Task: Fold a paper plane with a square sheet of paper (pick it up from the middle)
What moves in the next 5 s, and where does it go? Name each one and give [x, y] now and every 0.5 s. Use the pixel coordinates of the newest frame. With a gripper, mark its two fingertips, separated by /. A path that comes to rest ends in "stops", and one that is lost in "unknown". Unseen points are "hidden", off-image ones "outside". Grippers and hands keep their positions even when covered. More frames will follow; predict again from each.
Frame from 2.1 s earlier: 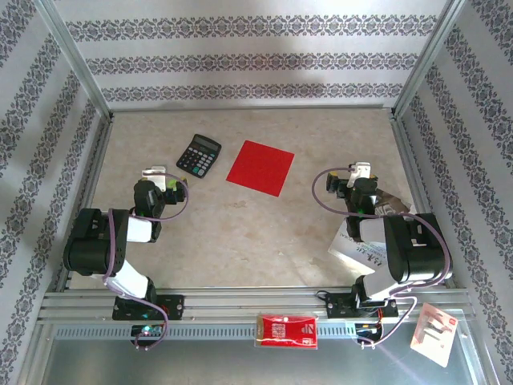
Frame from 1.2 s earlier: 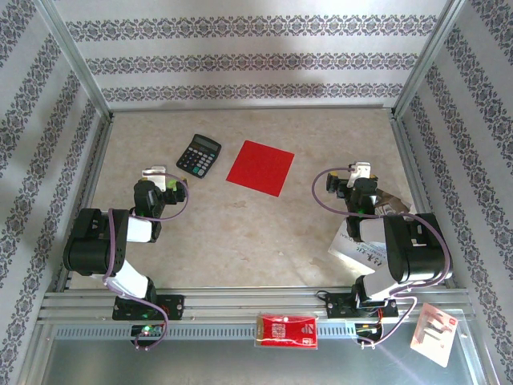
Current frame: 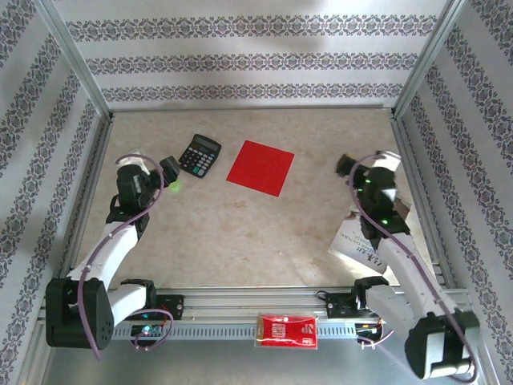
red square paper: [261, 168] [261, 168] [260, 168] [252, 182] [244, 196] [236, 210] [236, 210] [236, 210] [236, 210] [240, 211] [249, 213]
robot's left gripper: [147, 169]/[171, 159] [181, 177]/[209, 174] [178, 185]/[206, 181] [173, 200]/[200, 194] [207, 208]/[235, 209] [224, 204]/[250, 210] [227, 207]/[252, 214] [226, 207]/[252, 214] [227, 207]/[251, 214] [230, 208]/[249, 213] [247, 213]/[255, 214]
robot's right gripper: [348, 156]/[375, 168] [262, 166]/[275, 165] [261, 174]/[271, 174] [243, 209]/[253, 209] [283, 176]/[306, 181] [299, 193]/[326, 197] stops

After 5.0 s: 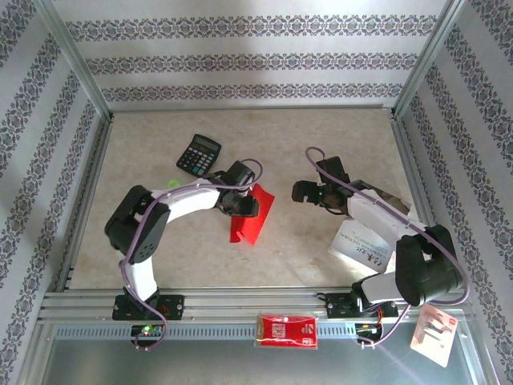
red square paper: [249, 213] [252, 218] [255, 223] stops
robot's left gripper: [246, 213]/[255, 214] [267, 207]/[271, 205] [254, 225]/[260, 224] [252, 226]/[257, 225] stops
robot's right gripper: [298, 193]/[324, 198] [307, 184]/[332, 190] [280, 201]/[297, 204] [277, 203]/[293, 206] [278, 204]/[294, 207] [284, 202]/[299, 205] [280, 209]/[288, 210] [269, 214]/[272, 214] [267, 221]/[268, 221] stops

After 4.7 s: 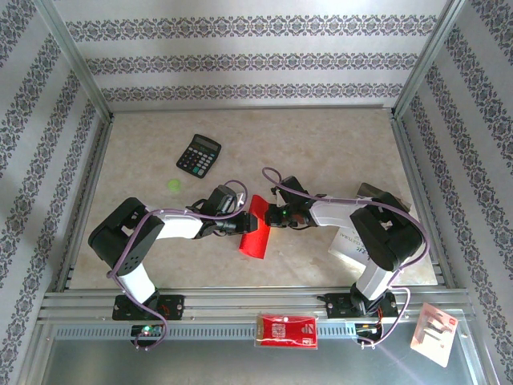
robot's left gripper: [251, 227]/[257, 226] [243, 224]/[255, 223] [241, 216]/[249, 215] [251, 221]/[257, 221] [248, 225]/[254, 225] [250, 222]/[255, 221] [246, 231]/[250, 230] [246, 227]/[251, 226] [240, 241]/[244, 240] [239, 240]/[244, 239] [235, 247]/[239, 246]

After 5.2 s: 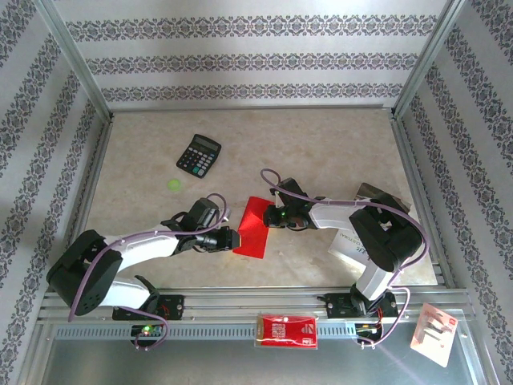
robot's left gripper: [236, 245]/[240, 244] [234, 245]/[239, 245] [251, 219]/[254, 218] [249, 215]/[253, 214] [252, 205]/[256, 204] [251, 199]/[256, 198] [249, 200]/[254, 199] [248, 215]/[252, 214] [245, 227]/[248, 226] [241, 234]/[245, 233] [239, 236]/[243, 235]

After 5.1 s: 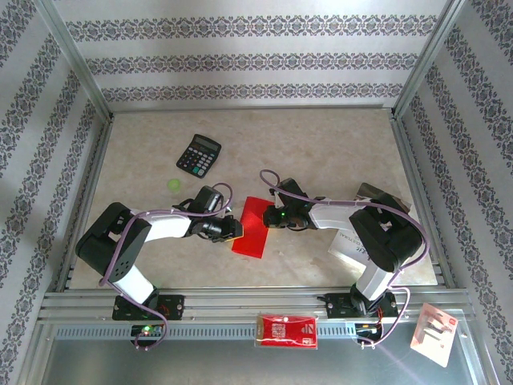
robot's left gripper: [239, 236]/[243, 235] [239, 238]/[239, 238] [238, 241]/[238, 241] stops
robot's right gripper: [266, 221]/[266, 221] [267, 222]/[267, 222] [247, 216]/[247, 216] [234, 228]/[234, 228] [235, 228]/[235, 228] [235, 225]/[235, 225] [238, 214]/[238, 214] [239, 213]/[239, 213] [241, 203]/[241, 203] [256, 186]/[256, 187] [241, 212]/[241, 212]

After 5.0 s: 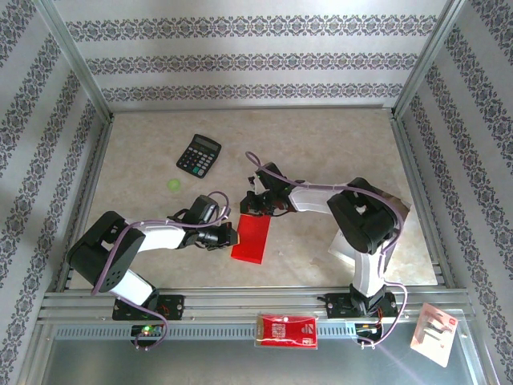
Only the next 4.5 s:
robot's left gripper: [238, 243]/[238, 243] [235, 243]/[239, 242] [239, 231]/[239, 231] [240, 237]/[240, 237] [237, 249]/[237, 249] [238, 244]/[238, 244] [239, 251]/[239, 251] [239, 259]/[239, 259] [233, 255]/[235, 255] [239, 231]/[240, 231]
robot's right gripper: [241, 212]/[241, 212] [241, 215]/[241, 215] [241, 216]/[241, 216] [241, 216]/[241, 216] [241, 216]/[241, 216] [241, 216]/[241, 216] [241, 216]/[241, 216] [241, 216]/[241, 216] [239, 216]/[239, 216] [250, 207]/[252, 207]

